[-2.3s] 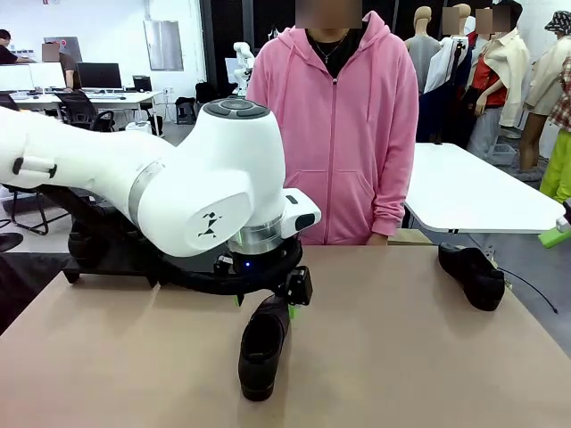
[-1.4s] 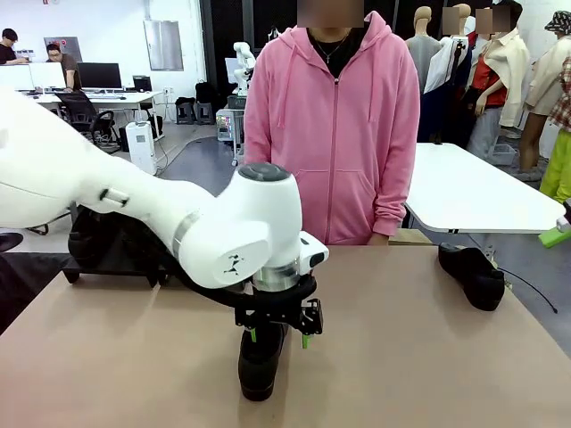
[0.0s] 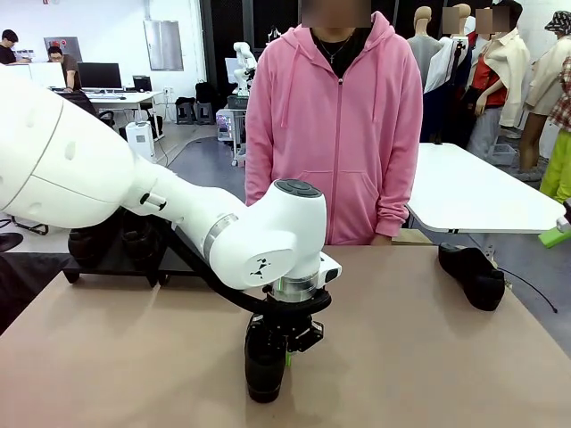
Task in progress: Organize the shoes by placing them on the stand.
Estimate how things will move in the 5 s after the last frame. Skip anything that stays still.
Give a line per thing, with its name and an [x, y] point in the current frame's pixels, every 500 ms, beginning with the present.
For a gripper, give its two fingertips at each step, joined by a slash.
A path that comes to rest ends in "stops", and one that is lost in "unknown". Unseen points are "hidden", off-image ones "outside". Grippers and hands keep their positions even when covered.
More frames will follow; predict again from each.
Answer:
black leather shoe: [267, 348] [234, 318] [193, 281] [185, 282] [175, 246] [184, 225] [192, 223] [196, 228] stops
robot's left gripper: [286, 360]/[282, 359] [278, 344]/[276, 343] [205, 294]/[203, 294] [191, 298]/[189, 298] [183, 263]/[181, 263] [195, 225]/[194, 224] [200, 232]/[199, 232] [205, 241]/[200, 239] [211, 226]/[189, 219] [212, 266]/[166, 263] [156, 275]/[120, 281]

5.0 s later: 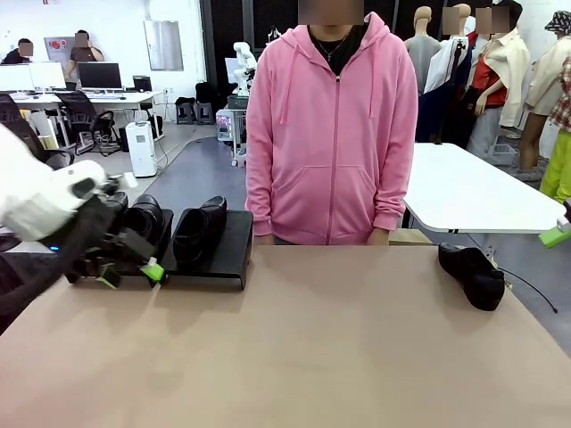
robot's left gripper: [156, 275]/[120, 281] [108, 281]/[87, 296] [117, 277]/[93, 290] stops
robot's right gripper: outside/[543, 243] outside/[543, 243] outside/[543, 243] outside/[543, 243] [569, 281]/[528, 249] [515, 254]/[473, 251] [504, 254]/[466, 254] [477, 249]/[448, 252] [479, 258]/[448, 258] [479, 264]/[448, 263] [468, 267]/[452, 266]

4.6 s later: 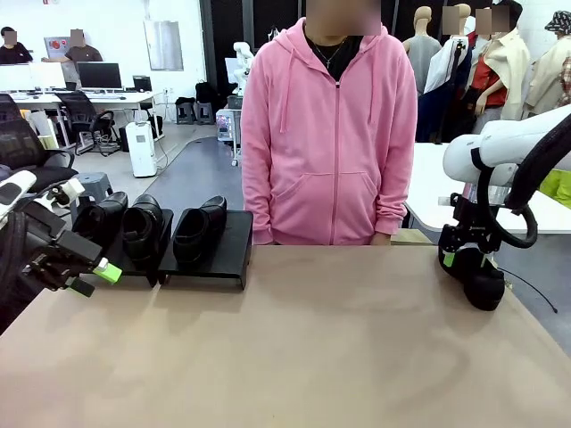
black leather shoe: [473, 275] [471, 275] [471, 276] [484, 276] [509, 283] [493, 297] [421, 326] [310, 366] [291, 351] [292, 342] [285, 343]
robot's right gripper: [477, 265]/[449, 264] [466, 266]/[453, 266] [460, 265]/[459, 265] [469, 262]/[468, 262] [512, 275]/[511, 275] [507, 280]/[506, 280] [413, 312]/[411, 312] [306, 351]/[305, 350] [283, 337]/[282, 336] [286, 328]/[281, 327] [311, 311]/[286, 304]

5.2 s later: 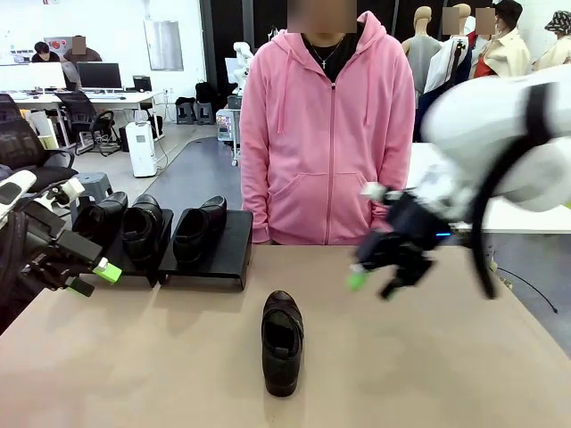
robot's left gripper: [115, 277]/[92, 290] [115, 277]/[92, 290] [115, 277]/[92, 290] [115, 277]/[92, 290] [115, 277]/[92, 290] [197, 317]/[163, 314] [276, 316]/[232, 309] [275, 321]/[229, 316] [273, 323]/[229, 331] [279, 337]/[236, 344] [274, 339]/[247, 344]
robot's right gripper: [373, 300]/[344, 288] [511, 298]/[483, 275] stops

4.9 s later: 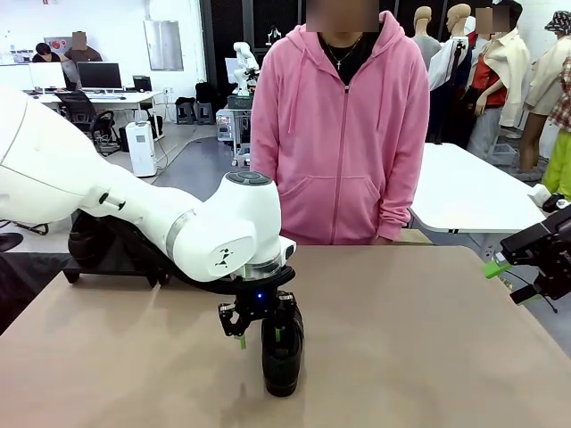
black leather shoe: [282, 343] [282, 343] [269, 320] [256, 308] [249, 299] [242, 248] [238, 218] [233, 217] [232, 222] [233, 229] [233, 229]
robot's left gripper: [275, 338]/[245, 343] [266, 339]/[256, 340] [260, 328]/[258, 328] [227, 284]/[225, 283] [233, 300]/[231, 299] [223, 233]/[222, 232] [221, 217]/[220, 217] [217, 215]/[216, 215] [219, 225]/[218, 225] [227, 226]/[212, 226] [235, 226]/[200, 223]

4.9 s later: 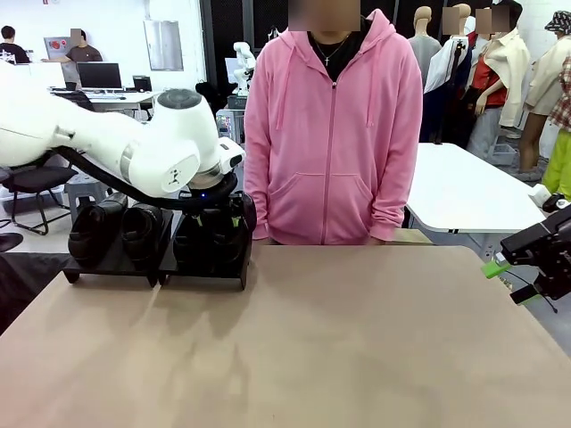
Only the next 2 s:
robot's left gripper: [234, 223]/[205, 222] [239, 256]/[197, 248] [143, 258]/[110, 270] [56, 220]/[37, 255] [68, 225]/[46, 259]

